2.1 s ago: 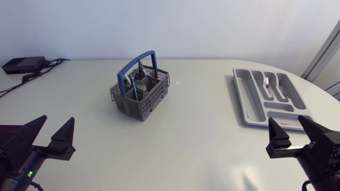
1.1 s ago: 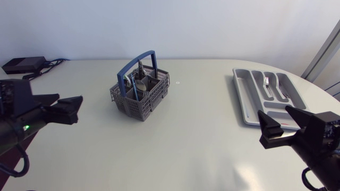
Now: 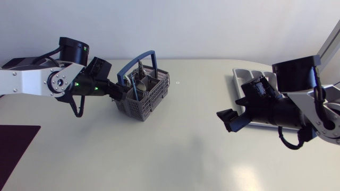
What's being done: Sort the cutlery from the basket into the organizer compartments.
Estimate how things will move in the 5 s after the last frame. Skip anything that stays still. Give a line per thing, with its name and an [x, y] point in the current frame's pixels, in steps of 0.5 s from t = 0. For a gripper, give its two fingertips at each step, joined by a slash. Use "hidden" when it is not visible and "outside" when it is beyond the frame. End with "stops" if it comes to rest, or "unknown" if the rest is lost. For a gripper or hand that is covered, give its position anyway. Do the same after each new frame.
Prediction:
gray cutlery basket with blue handle: [140, 90] [138, 94] [130, 107] [129, 110] [129, 110] [129, 110] [136, 112] [153, 115] [157, 112] [161, 110] [163, 109]
large metal spoon: [144, 89] [141, 94] [130, 113] [127, 117] [127, 117] [126, 118] [125, 119] [131, 118] [136, 115] [141, 112] [143, 111]
metal table knife: [144, 77] [142, 81] [133, 94] [131, 98] [131, 98] [132, 98] [137, 100] [150, 103] [155, 101] [160, 99] [162, 99]
robot's left gripper: [117, 89]/[129, 94] [123, 92]/[126, 94] [104, 114]/[109, 118] [81, 118]/[88, 123] [90, 129]/[90, 129] [98, 126]/[98, 126] [106, 120]/[106, 120] [130, 112]/[130, 112] [136, 106]/[136, 106] [114, 99]/[119, 102] [113, 103]/[119, 110]
robot's right gripper: [215, 116]/[235, 104] [206, 113]/[225, 100] [198, 113]/[216, 100] [182, 97]/[191, 92] [169, 89]/[170, 88] [159, 92]/[159, 92] [166, 102]/[166, 102] [187, 112]/[187, 112] [194, 108]/[194, 108] [199, 97]/[210, 92] [189, 103]/[202, 95]

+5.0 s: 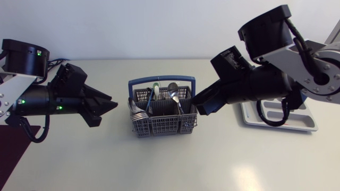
large metal spoon: [143, 111] [143, 111] [143, 111] [143, 111] [143, 108] [146, 100] [157, 80] [151, 77] [145, 84] [145, 85] [149, 83]
robot's left gripper: [113, 103]/[119, 110] [128, 113]/[134, 121] [125, 109]/[131, 117] [112, 112]/[119, 122] [111, 116]/[118, 126] [114, 117]/[120, 127] [127, 111]/[133, 125] [138, 106]/[143, 123] [140, 120]/[139, 138] [141, 137]/[139, 147] [141, 147]/[141, 147]
robot's right gripper: [189, 103]/[202, 95] [163, 110]/[177, 98] [140, 111]/[156, 100] [123, 115]/[140, 104] [130, 109]/[136, 105] [139, 100]/[139, 100] [149, 72]/[149, 72] [143, 83]/[144, 82] [141, 83]/[141, 83] [139, 84]/[139, 83] [144, 84]/[145, 83]

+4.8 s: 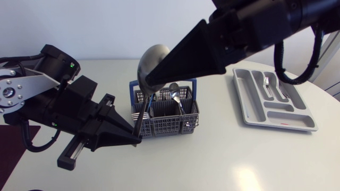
large metal spoon: [148, 86] [151, 77] [158, 45] [178, 58] [193, 55] [195, 55] [214, 57] [247, 55] [270, 62] [273, 73] [267, 79]
robot's left gripper: [142, 144]/[141, 146] [138, 138]/[138, 138] [151, 111]/[151, 111] [163, 124]/[163, 124] [175, 122]/[175, 122] [177, 120]/[177, 120] [167, 94]/[175, 113] [160, 89]/[172, 111] [157, 90]/[169, 114] [164, 95]/[176, 122] [164, 96]/[177, 122]
robot's right gripper: [143, 84]/[144, 84] [152, 90]/[158, 78] [160, 117]/[172, 93] [154, 116]/[165, 93] [171, 93]/[176, 83] [172, 91]/[172, 90] [196, 85]/[196, 85] [244, 68]/[244, 68] [267, 75]/[267, 75] [271, 82]/[271, 82] [265, 86]/[265, 86]

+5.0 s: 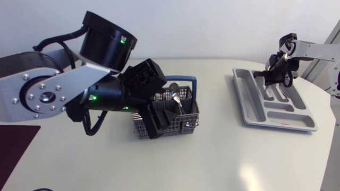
large metal spoon: [267, 79] [261, 85] [260, 86] [259, 86] [259, 86] hidden hidden hidden hidden hidden hidden
robot's left gripper: [164, 96]/[177, 122] [164, 94]/[176, 121] [163, 93]/[176, 120] [167, 95]/[181, 117] [163, 91]/[179, 107] [164, 99]/[178, 112] [159, 97]/[174, 109] [163, 92]/[171, 99] [167, 93]/[172, 98] [168, 94]/[172, 97] [173, 95]/[176, 98]
robot's right gripper: [265, 86]/[265, 86] [260, 92]/[261, 92] [262, 83]/[271, 83] [252, 85]/[264, 82] [237, 89]/[250, 86] [231, 94]/[243, 91] [231, 98]/[243, 95] [230, 98]/[243, 94] [228, 99]/[240, 95] [227, 101]/[239, 96] [226, 101]/[238, 97]

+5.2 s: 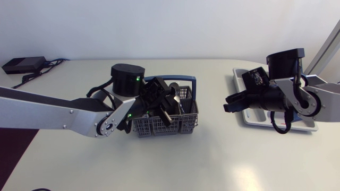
metal table knife: hidden [173, 103] [170, 99] [165, 89] [163, 79] [164, 71] [169, 77] [174, 84] [178, 90] [178, 91] [185, 90]
robot's left gripper: [173, 96]/[175, 100] [177, 97]/[177, 97] [170, 95]/[170, 95] [166, 83]/[166, 83] [162, 69]/[162, 69] [165, 66]/[165, 66] [171, 69]/[171, 69] [175, 72]/[175, 72] [176, 76]/[176, 76] [177, 78]/[177, 78] [175, 68]/[182, 74]
robot's right gripper: [225, 101]/[237, 96] [224, 104]/[236, 100] [224, 104]/[235, 100] [218, 103]/[230, 97] [214, 104]/[226, 97] [198, 106]/[209, 95] [185, 106]/[195, 91] [175, 116]/[183, 99] [177, 123]/[180, 113] [177, 121]/[178, 120] [183, 117]/[184, 116]

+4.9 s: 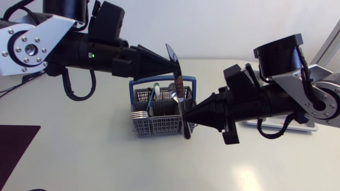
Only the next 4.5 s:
metal table knife: [180, 92] [206, 81] [256, 66] [288, 70] [299, 73] [292, 80] [286, 88] [284, 90] hidden hidden
robot's left gripper: [176, 71]/[179, 74] [165, 63]/[185, 76] [156, 63]/[179, 80] [151, 64]/[173, 82] [149, 63]/[171, 82] [149, 67]/[171, 86] [149, 68]/[170, 87] [148, 73]/[169, 93] [135, 79]/[155, 100] [119, 91]/[137, 110]
robot's right gripper: [182, 118]/[182, 117] [207, 102]/[207, 102] [254, 85]/[254, 84] [286, 84]/[287, 84] [299, 85]/[300, 85] [290, 92]/[291, 92] [287, 97]/[288, 97] [286, 95]/[301, 95] [266, 84]/[285, 80] [210, 101]/[226, 86]

